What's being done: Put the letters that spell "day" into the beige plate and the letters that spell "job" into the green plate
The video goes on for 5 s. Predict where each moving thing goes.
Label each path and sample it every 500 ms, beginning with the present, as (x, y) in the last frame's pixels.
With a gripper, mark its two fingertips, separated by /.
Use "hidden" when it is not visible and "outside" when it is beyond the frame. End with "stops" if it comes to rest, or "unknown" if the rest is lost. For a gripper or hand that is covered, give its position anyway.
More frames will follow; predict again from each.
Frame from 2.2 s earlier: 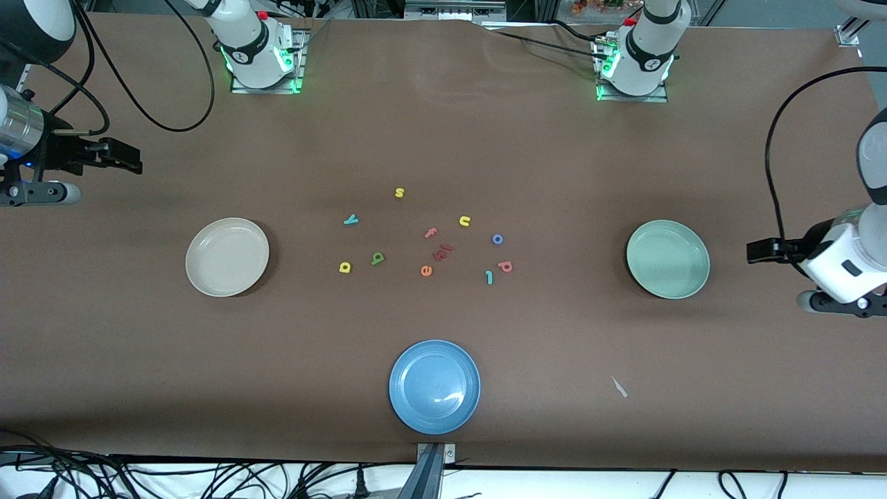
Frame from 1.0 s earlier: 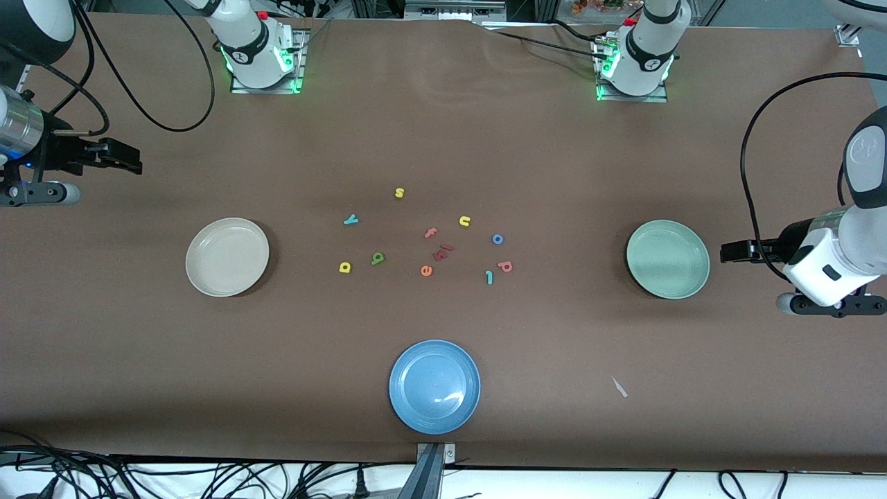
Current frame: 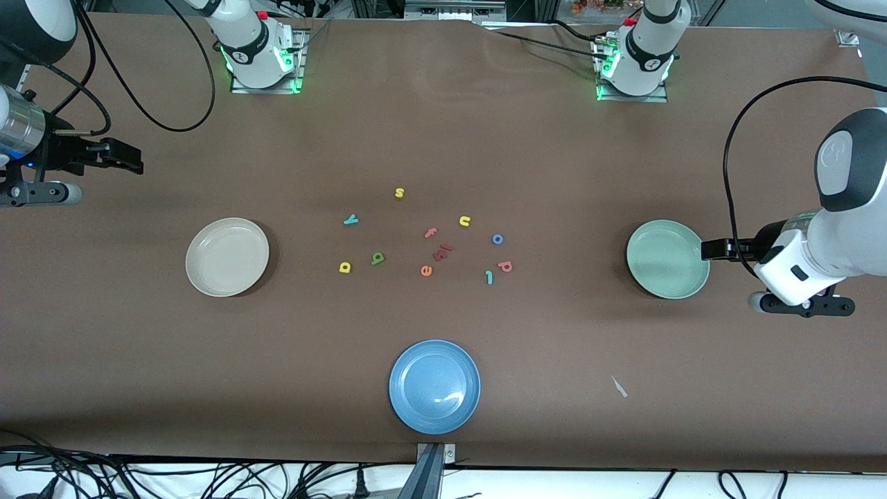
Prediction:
robot's left gripper: (705, 253)/(756, 255) (717, 258)/(767, 258) (718, 273)/(766, 273) (717, 276)/(764, 277) (722, 280)/(770, 281) (725, 282)/(775, 284) (716, 270)/(766, 273) (640, 261)/(686, 260) (554, 261)/(593, 250) (511, 262)/(543, 244) (492, 255)/(520, 236)
robot's right gripper: (86, 171)/(140, 170) (86, 171)/(140, 170) (86, 171)/(140, 170) (86, 171)/(140, 170) (86, 171)/(139, 170) (86, 171)/(139, 170) (88, 172)/(142, 171) (92, 171)/(145, 171) (108, 182)/(160, 183) (125, 195)/(175, 195) (162, 209)/(211, 205)

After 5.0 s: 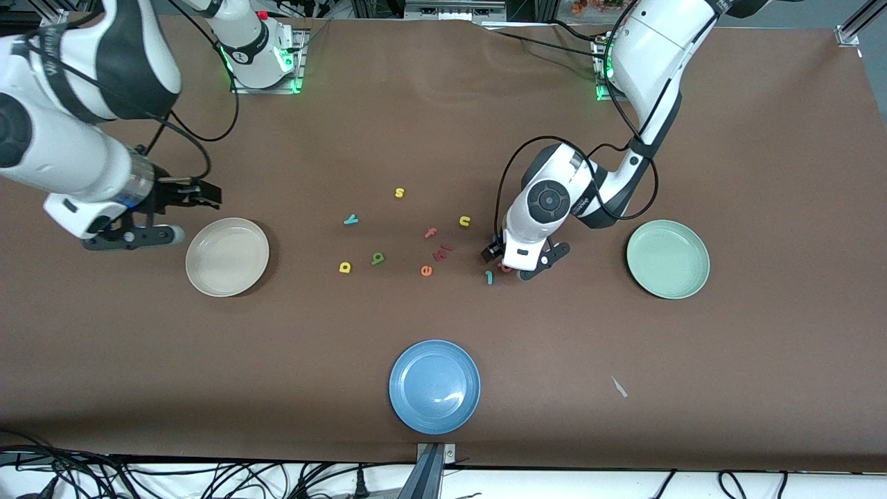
robot's left gripper: (491, 255)/(520, 236) (482, 242)/(506, 226) (487, 239)/(503, 229) (489, 240)/(503, 231) (491, 243)/(503, 235) (493, 247)/(501, 242) (574, 255)/(583, 250) (663, 256)/(674, 254) (647, 251)/(661, 249) (622, 266)/(657, 254) (544, 271)/(577, 251)
robot's right gripper: (164, 209)/(213, 205) (212, 226)/(259, 224) (267, 248)/(309, 250) (313, 266)/(351, 270) (322, 266)/(357, 271) (326, 267)/(357, 271) (332, 269)/(352, 272) (337, 270)/(348, 271) (332, 269)/(342, 271) (274, 271)/(286, 271) (232, 259)/(244, 259)

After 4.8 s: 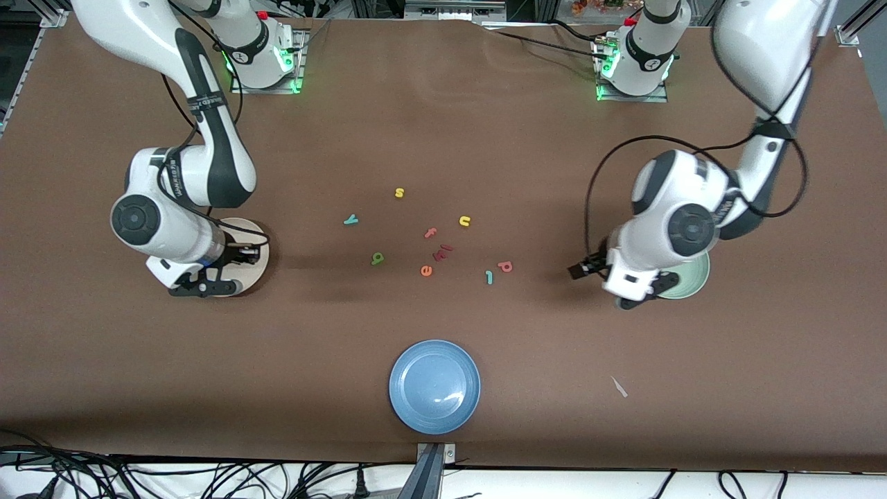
robot's left gripper: (577, 270)/(612, 253) (529, 292)/(553, 264) (507, 283)/(525, 251) (503, 283)/(516, 253) (502, 281)/(512, 255) (502, 278)/(511, 253) (499, 274)/(506, 255) (500, 273)/(505, 259) (506, 273)/(511, 264) (582, 269)/(590, 260) (679, 260)/(689, 254)
robot's right gripper: (241, 261)/(252, 261) (231, 258)/(245, 257) (228, 255)/(264, 254) (278, 239)/(312, 251) (288, 234)/(320, 249) (297, 228)/(321, 253) (332, 212)/(347, 244) (340, 204)/(351, 237) stops

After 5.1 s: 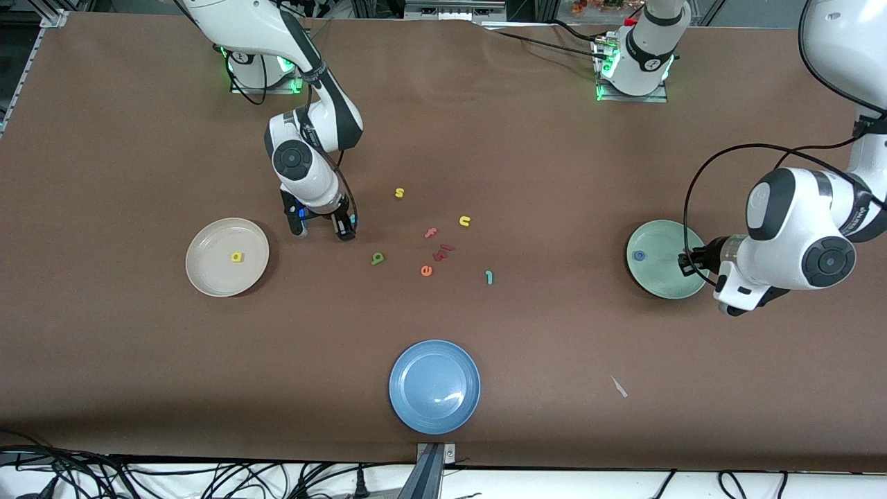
teal letter y: (351, 219) hidden hidden hidden hidden hidden (234, 247) hidden hidden (237, 234) (237, 234)
robot's left gripper: (683, 256)/(694, 251) (662, 251)/(673, 247) (651, 265)/(680, 253) (569, 272)/(605, 254) (491, 278)/(527, 267) (475, 277)/(510, 274) (477, 276)/(505, 276) (480, 276)/(504, 275) (490, 276)/(495, 276) (499, 280)/(504, 279) (611, 259)/(617, 259)
robot's right gripper: (344, 210)/(351, 233) (350, 212)/(355, 230) (354, 217)/(356, 226) (356, 218)/(360, 226) (337, 222)/(343, 229) (283, 233)/(292, 237) (231, 241)/(241, 242) (222, 244)/(254, 246) (268, 251)/(305, 258) (320, 260)/(354, 273) (339, 261)/(370, 278)

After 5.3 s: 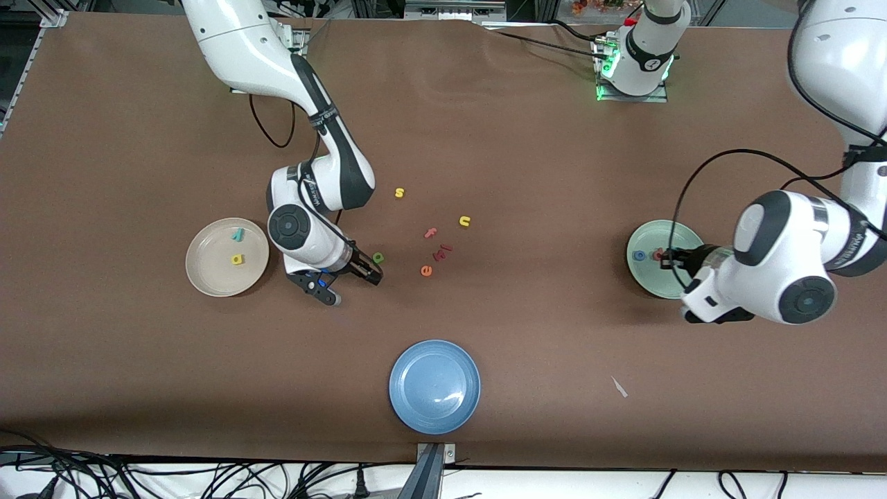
robot's left gripper: (672, 251)/(677, 251) (688, 254)/(693, 254) (683, 253)/(696, 253) (703, 278)/(745, 277) (746, 285)/(798, 284) (762, 284)/(819, 283) (750, 239)/(812, 241) (706, 230)/(768, 236) (709, 218)/(769, 221) (702, 217)/(758, 222) (713, 226)/(767, 229)
robot's right gripper: (346, 258)/(375, 277) (365, 252)/(392, 273) (363, 247)/(388, 269) (362, 247)/(386, 268) (370, 247)/(388, 262) (373, 250)/(384, 260) (371, 253)/(381, 262) (372, 255)/(379, 262) (347, 258)/(356, 264) (274, 253)/(284, 257) (241, 246)/(255, 249)

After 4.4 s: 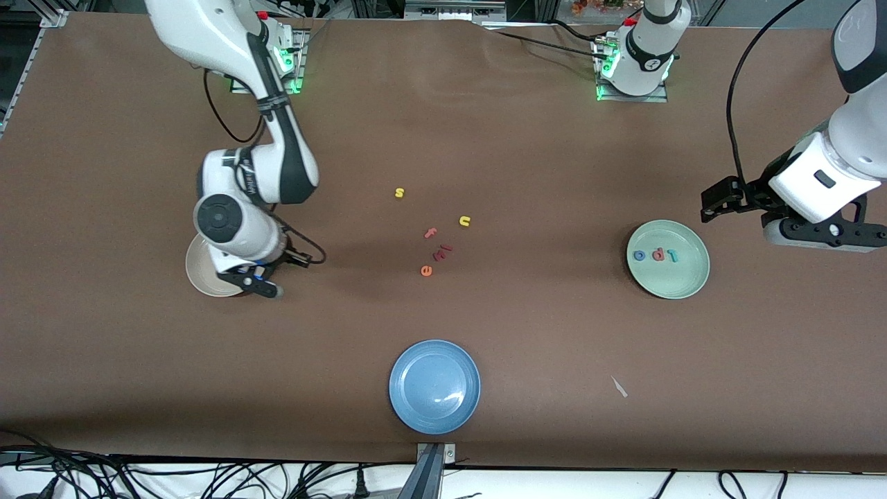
robot's left gripper: (704, 217)/(760, 222) (708, 223)/(763, 227) (717, 232)/(771, 233) (716, 232)/(770, 234) (715, 232)/(769, 234) (715, 232)/(769, 234) (716, 232)/(770, 234) (717, 232)/(771, 234) (723, 233)/(779, 234) stops
robot's right gripper: (285, 256)/(295, 260) (243, 247)/(254, 250) (233, 240)/(269, 247) (237, 227)/(277, 235) (239, 220)/(282, 225) (202, 202)/(249, 204) (137, 179)/(188, 182) (102, 162)/(155, 165) (98, 163)/(151, 165) (99, 171)/(151, 173) (98, 172)/(151, 173)

